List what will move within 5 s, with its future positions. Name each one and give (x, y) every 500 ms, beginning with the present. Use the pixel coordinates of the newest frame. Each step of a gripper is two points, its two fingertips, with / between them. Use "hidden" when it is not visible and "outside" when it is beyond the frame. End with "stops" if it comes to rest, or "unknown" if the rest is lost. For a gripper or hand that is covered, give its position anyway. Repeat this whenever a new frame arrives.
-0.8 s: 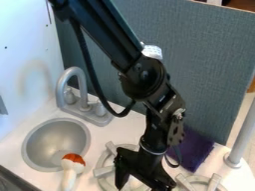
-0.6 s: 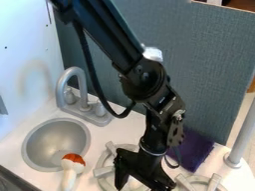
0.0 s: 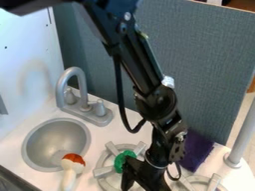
small white toy with orange and green markings: hidden hidden hidden hidden hidden (198, 182) (202, 190) hidden hidden hidden hidden
black robot gripper: (124, 190)/(158, 190) outside outside outside outside (184, 185)/(205, 190) (187, 190)/(209, 190) outside outside (183, 180)/(214, 190) (178, 153)/(206, 167)

